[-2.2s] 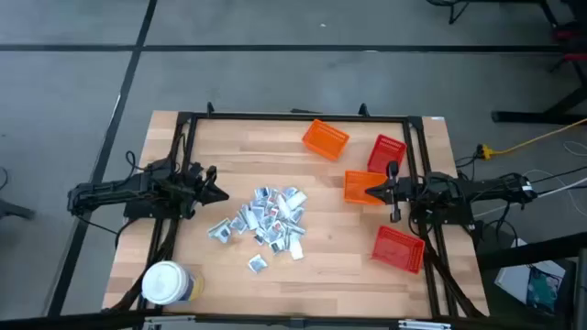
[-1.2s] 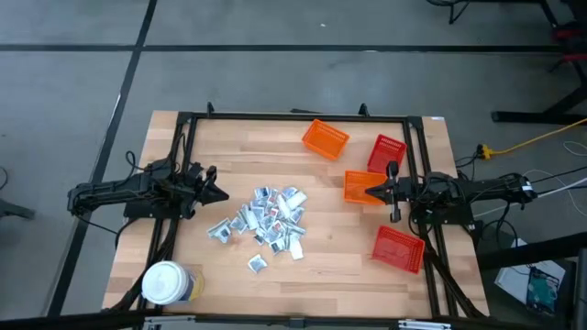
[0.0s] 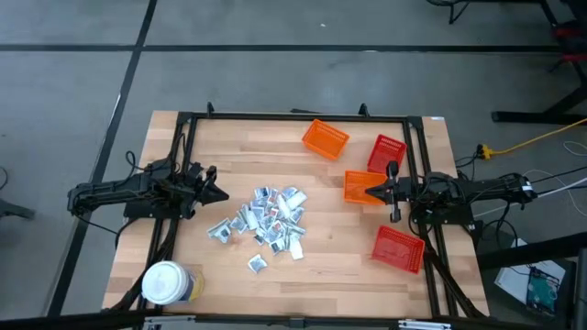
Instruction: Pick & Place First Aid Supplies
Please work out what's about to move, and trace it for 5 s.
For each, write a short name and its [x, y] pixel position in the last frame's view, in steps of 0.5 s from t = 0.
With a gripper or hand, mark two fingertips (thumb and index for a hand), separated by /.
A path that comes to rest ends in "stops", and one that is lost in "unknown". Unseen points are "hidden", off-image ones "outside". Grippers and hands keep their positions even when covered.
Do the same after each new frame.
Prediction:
robot's right gripper: [365, 192]/[365, 191] [366, 187]/[366, 186] [364, 170]/[364, 169] [336, 154]/[336, 153] [304, 147]/[304, 146] [286, 188]/[286, 186] [293, 216]/[293, 215] [300, 236]/[301, 226] [301, 236]/[303, 226] [300, 234]/[300, 229] [300, 231]/[300, 231]

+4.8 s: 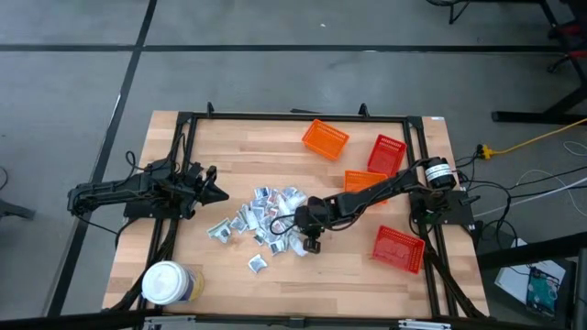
white wrapped gauze roll: [295, 230] [296, 227] [296, 211] [302, 179] [314, 149] [326, 129] [324, 131] [317, 142] stops
human hand: outside outside outside outside outside outside [370, 328]/[388, 326] [365, 328]/[383, 324] [352, 328]/[367, 327] outside outside
robot's right gripper: [300, 232]/[300, 231] [302, 229]/[302, 229] [300, 216]/[300, 216] [305, 186]/[305, 185] [321, 152]/[321, 152] [334, 136]/[334, 136] [330, 137]/[330, 137] [328, 140]/[332, 135] [322, 132]/[327, 123] [308, 149]/[312, 140] [300, 181]/[301, 172]

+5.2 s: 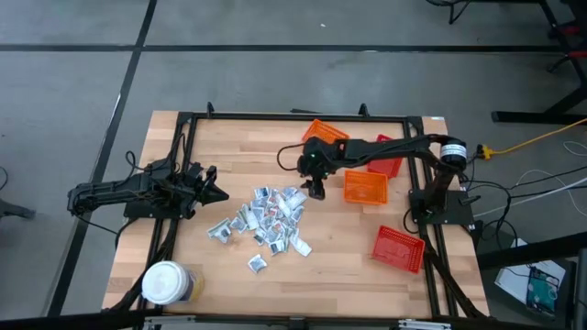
white wrapped gauze roll: [296, 200] [296, 200] [295, 201] [295, 201] [296, 203] [298, 193] [299, 168] [311, 150] [326, 134] [327, 141] [328, 146]
robot's right gripper: [300, 186]/[300, 177] [299, 194]/[298, 185] [300, 197]/[299, 189] [300, 194]/[299, 190] [301, 194]/[301, 194] [302, 192]/[302, 192] [305, 165]/[305, 164] [313, 145]/[313, 145] [330, 130]/[330, 130] [328, 132]/[329, 132] [326, 132]/[332, 129]

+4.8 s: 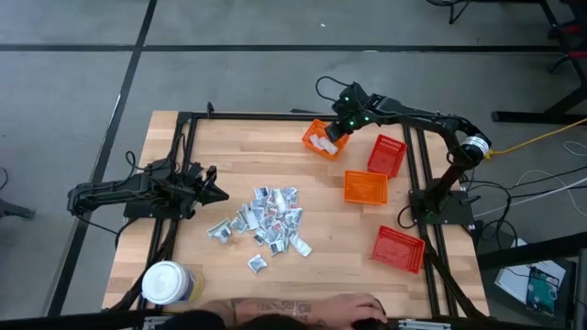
small blue-white packet: [290, 193] [290, 193] [290, 193] [290, 193] [290, 193] [290, 194] [289, 194] [288, 195] [287, 193] [300, 181] hidden
human hand: [356, 328]/[386, 322] [358, 328]/[384, 327] [345, 328]/[360, 328] outside outside outside outside outside outside outside outside
robot's right gripper: [327, 132]/[331, 130] [323, 129]/[330, 125] [307, 139]/[312, 130] [297, 178]/[298, 166] [293, 197]/[296, 187] [292, 191]/[300, 186] [287, 190]/[295, 187] [290, 194]/[294, 192] [291, 193]/[291, 193] [304, 180]/[304, 180] [341, 166]/[341, 166]

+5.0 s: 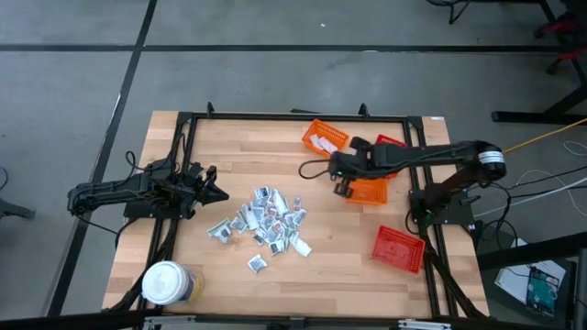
robot's right gripper: [341, 166]/[341, 166] [365, 168]/[365, 168] [367, 183]/[367, 183] [370, 189]/[371, 186] [342, 186]/[348, 178] [309, 185]/[316, 173] [282, 186]/[285, 177] [273, 189]/[272, 179] [270, 193]/[269, 183] [272, 192]/[271, 183] [273, 194]/[272, 190]

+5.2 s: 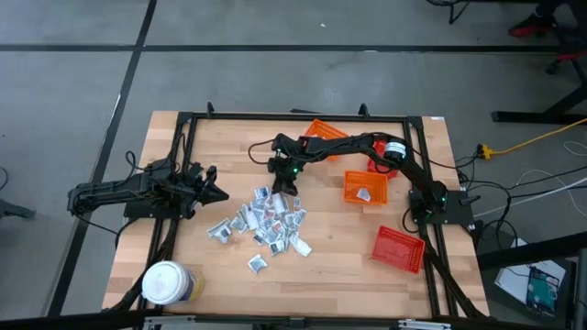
white wrapped gauze roll: [278, 204] [268, 201] [276, 204] [281, 210] [283, 209] [283, 209] [287, 214] stops
robot's right gripper: [272, 193]/[271, 191] [264, 186]/[264, 186] [276, 193]/[276, 193] [277, 196]/[277, 194] [278, 198]/[277, 188] [277, 200]/[277, 192] [274, 202]/[274, 200] [269, 199]/[269, 199] [267, 202]/[267, 198] [274, 212]/[274, 209] [272, 209]/[272, 206]

